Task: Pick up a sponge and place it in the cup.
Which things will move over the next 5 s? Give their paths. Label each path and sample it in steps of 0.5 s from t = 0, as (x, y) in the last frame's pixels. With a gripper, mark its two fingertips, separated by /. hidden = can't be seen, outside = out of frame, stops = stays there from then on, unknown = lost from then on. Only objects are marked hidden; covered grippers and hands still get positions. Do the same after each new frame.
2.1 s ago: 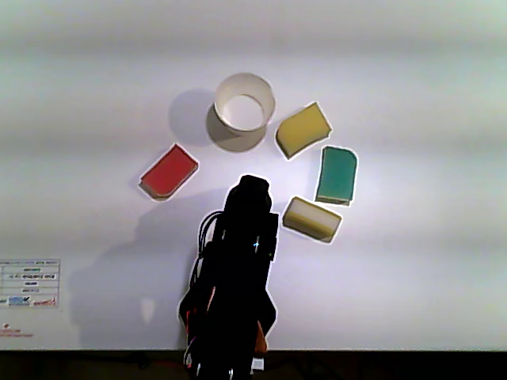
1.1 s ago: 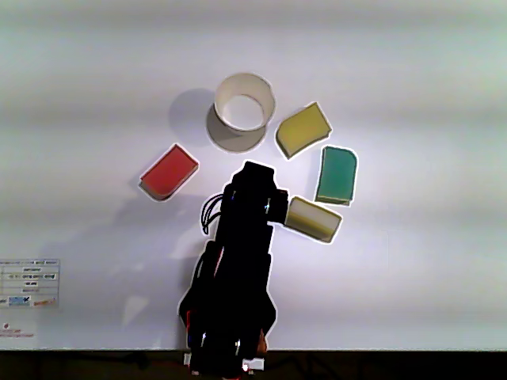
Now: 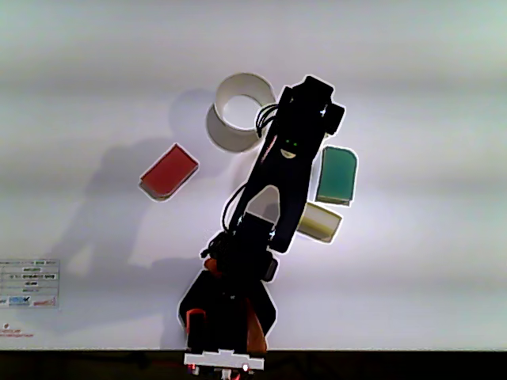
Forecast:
yellow sponge: (303, 131) (303, 131) (303, 135) hidden hidden (289, 143) (276, 131) (276, 131) hidden hidden (277, 112)
white paper cup: (245, 104) (245, 104) (245, 104) (245, 104) (245, 104) (245, 104) (241, 102) (240, 102) (238, 100) (235, 98) (231, 95)
black robot gripper: (293, 121)/(301, 123) (292, 121)/(309, 127) (290, 125)/(316, 133) (291, 131)/(315, 141) (293, 138)/(314, 146) (295, 143)/(314, 149) (289, 137)/(312, 142) (289, 134)/(312, 135) (273, 125)/(301, 121) (263, 120)/(292, 111) (270, 124)/(292, 115)

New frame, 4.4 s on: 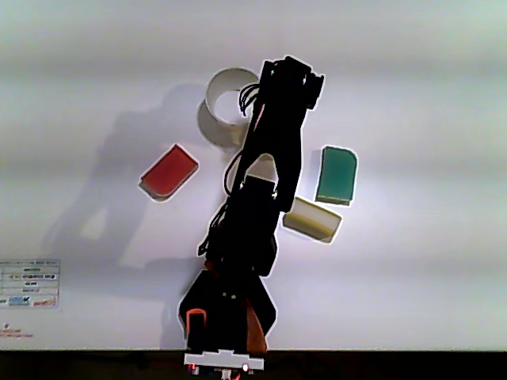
yellow sponge: hidden (277, 112) (283, 97) (268, 73) (227, 67) (224, 89) (226, 94) stops
white paper cup: (236, 98) (232, 96) (226, 94) stops
black robot gripper: (261, 119)/(292, 110) (269, 123)/(292, 114) (274, 105)/(295, 95) (259, 80)/(280, 69) (221, 73)/(240, 62) (219, 86)/(246, 70) (226, 132)/(250, 119) (241, 194)/(251, 193) (240, 206)/(247, 207) stops

